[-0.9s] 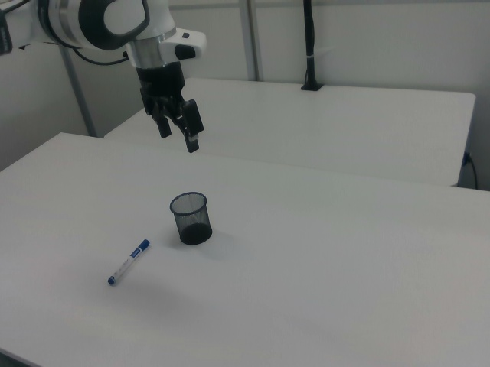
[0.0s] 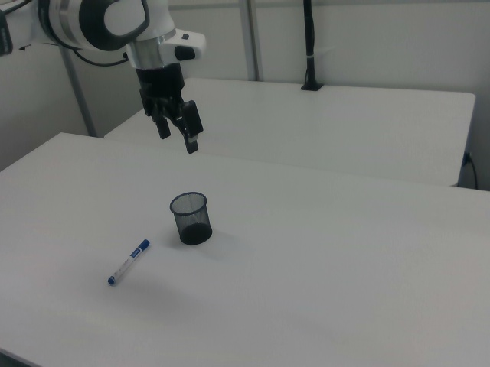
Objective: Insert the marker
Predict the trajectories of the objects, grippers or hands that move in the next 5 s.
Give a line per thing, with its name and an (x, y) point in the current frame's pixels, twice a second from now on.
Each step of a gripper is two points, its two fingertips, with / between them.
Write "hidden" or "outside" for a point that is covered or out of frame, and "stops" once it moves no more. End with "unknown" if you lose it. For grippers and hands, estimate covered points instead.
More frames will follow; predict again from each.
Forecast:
blue and white marker: (129, 262) (129, 262) (129, 262) (129, 262) (129, 262) (129, 262) (129, 262) (129, 260) (129, 257) (130, 251) (149, 213)
gripper: (194, 151)/(168, 138) (184, 167)/(157, 157) (168, 196)/(141, 189) (157, 232)/(131, 227) (150, 250)/(128, 247) (141, 252)/(136, 251) (140, 252)/(136, 251) (144, 252)/(134, 251) (141, 252)/(136, 251) (142, 244)/(138, 243) (153, 205)/(148, 204)

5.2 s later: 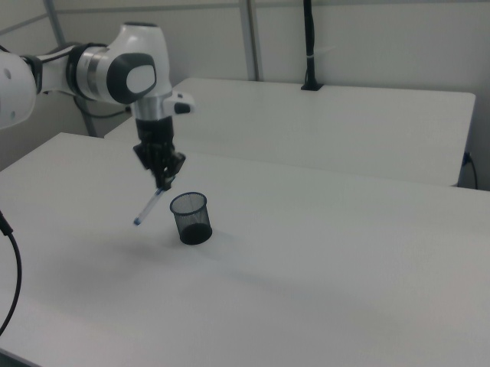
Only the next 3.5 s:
blue and white marker: (155, 200) (178, 184) (195, 177) (199, 188) (196, 199) (191, 210) stops
gripper: (167, 190)/(162, 188) (202, 153)/(198, 150) (206, 163)/(202, 161) (207, 176)/(202, 174) (211, 178)/(191, 172) (193, 175)/(167, 167) (179, 166)/(150, 158) (191, 165)/(163, 154)

